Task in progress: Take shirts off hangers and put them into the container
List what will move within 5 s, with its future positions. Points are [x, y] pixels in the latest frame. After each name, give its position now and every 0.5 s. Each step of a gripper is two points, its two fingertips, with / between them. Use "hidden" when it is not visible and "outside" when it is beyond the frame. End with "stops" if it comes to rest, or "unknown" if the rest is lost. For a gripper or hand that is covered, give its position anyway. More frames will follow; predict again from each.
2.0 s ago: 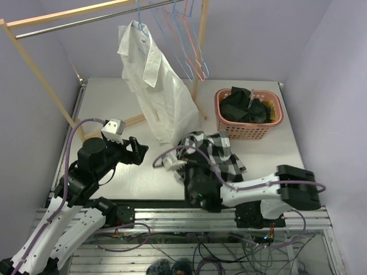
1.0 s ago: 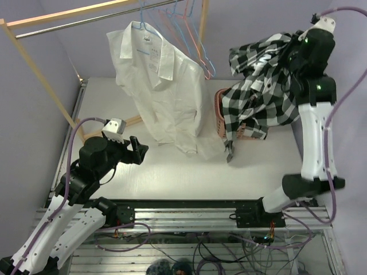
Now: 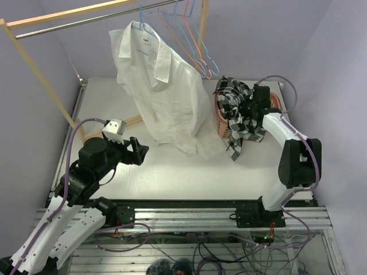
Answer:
black and white checkered shirt: [241, 111] [242, 111] [244, 112] [245, 111] [246, 111] [247, 111] [246, 109] [245, 108] [243, 103] [246, 107] [248, 110]
robot's right gripper: [240, 114]/[241, 115] [238, 116]/[239, 116] [242, 100]/[258, 107] [247, 117]/[265, 123] [235, 144]/[250, 147] [235, 148]/[240, 149] [248, 111]/[248, 112] [237, 114]/[237, 114] [230, 115]/[231, 116] [235, 115]/[239, 116] [237, 82]/[250, 86]

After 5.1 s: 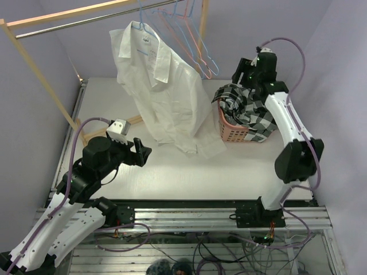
robot's right gripper: [233, 78]/[246, 81] [226, 89]/[229, 89] [251, 88]/[252, 88] [254, 109]/[254, 109] [237, 116]/[237, 116] [237, 111]/[244, 113] [227, 118]/[235, 117] [230, 134]/[239, 133] [231, 143]/[241, 142] [228, 147]/[236, 145] [214, 107]/[216, 105]

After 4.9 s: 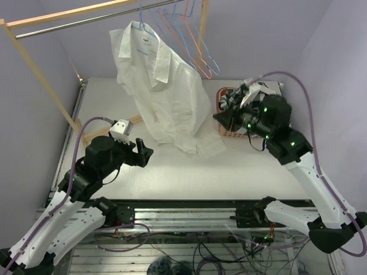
white collared shirt: [167, 93] [167, 93] [168, 93] [168, 92] [169, 94] [167, 97] [162, 95] [157, 92] [154, 86] [153, 84] [154, 80]
light blue wire hanger: [154, 46] [153, 45] [153, 43] [152, 41] [151, 43] [147, 45] [146, 44] [144, 43] [144, 38] [143, 35] [146, 30]
robot's right gripper: [214, 115]/[215, 114] [193, 70]/[199, 66] [181, 68]/[183, 67] [179, 66]/[180, 66] [182, 55]/[183, 55] [183, 50]/[184, 49] [177, 68]/[181, 64] [164, 73]/[164, 72] [164, 66]/[164, 66] [161, 56]/[161, 56] [167, 54]/[167, 54]

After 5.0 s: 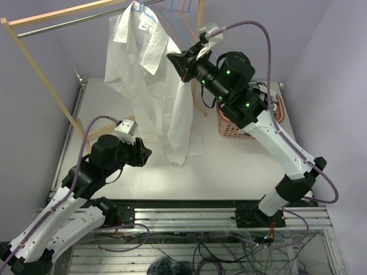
white collared shirt: [154, 80] [172, 115] [177, 141] [180, 148] [184, 154] [185, 155] [181, 149] [176, 141] [177, 144] stops
light blue wire hanger: [146, 30] [164, 76] [169, 115] [171, 126] [173, 132] [173, 131] [161, 120] [145, 113] [152, 114] stops
robot's left gripper: [141, 148]/[151, 151] [129, 145]/[143, 150] [127, 140]/[144, 146] [128, 134]/[145, 141] [132, 132]/[148, 140] [150, 133]/[150, 133] [128, 123]/[128, 123] [115, 124]/[115, 124] [117, 126]/[117, 126] stops
robot's right gripper: [168, 55]/[169, 54] [189, 98]/[190, 98] [201, 132]/[201, 132] [205, 140]/[205, 140] [210, 147]/[210, 147] [208, 150]/[209, 149] [211, 135]/[216, 131] [212, 120]/[221, 115] [196, 120]/[208, 113] [205, 113]/[217, 105] [172, 151]/[179, 141]

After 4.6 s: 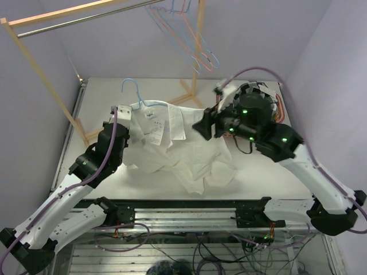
white collared shirt: [178, 145] [177, 145] [177, 145] [177, 145] [177, 144] [180, 140] [182, 137] [180, 141] [173, 153] stops
light blue wire hanger: [153, 113] [151, 113] [151, 113] [151, 113] [151, 113] [160, 114] [163, 113] [162, 114] [161, 116] [165, 118] [177, 116]
robot's left gripper: [117, 127]/[117, 127] [116, 127]/[116, 127] [116, 127]/[116, 127] [116, 127]/[116, 127] [116, 127]/[116, 127] [118, 127]/[118, 127] [124, 125]/[124, 125] [122, 125]/[122, 125] [123, 127]/[123, 127] [123, 128]/[123, 128] [118, 126]/[137, 130]
robot's right gripper: [192, 126]/[202, 118] [168, 153]/[175, 143] [164, 148]/[174, 142] [166, 141]/[173, 139] [169, 136]/[170, 136] [214, 109]/[215, 109] [223, 90]/[224, 90] [206, 90]/[217, 87] [193, 118]/[203, 109] [189, 134]/[189, 134] [197, 129]/[197, 129]

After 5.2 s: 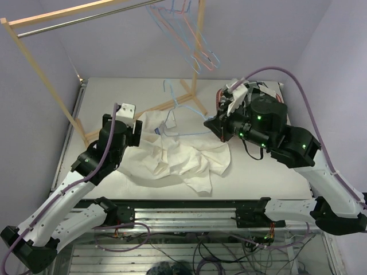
white collared shirt: [171, 154] [171, 154] [171, 154] [171, 154] [171, 154] [171, 154] [171, 154] [171, 153] [173, 150] [192, 137] [211, 124]
light blue wire hanger: [182, 115] [183, 65] [159, 36] [158, 27] [150, 31] [145, 38] [145, 39] [147, 39] stops
robot's right gripper: [205, 122]/[205, 122] [205, 84]/[205, 83] [172, 57]/[172, 56] [174, 47]/[175, 47] [158, 48]/[161, 47] [176, 99]/[187, 93] [166, 157]/[180, 148] [161, 164]/[175, 156] [167, 159]/[169, 159] [190, 169]/[191, 169] [226, 98]/[227, 98]

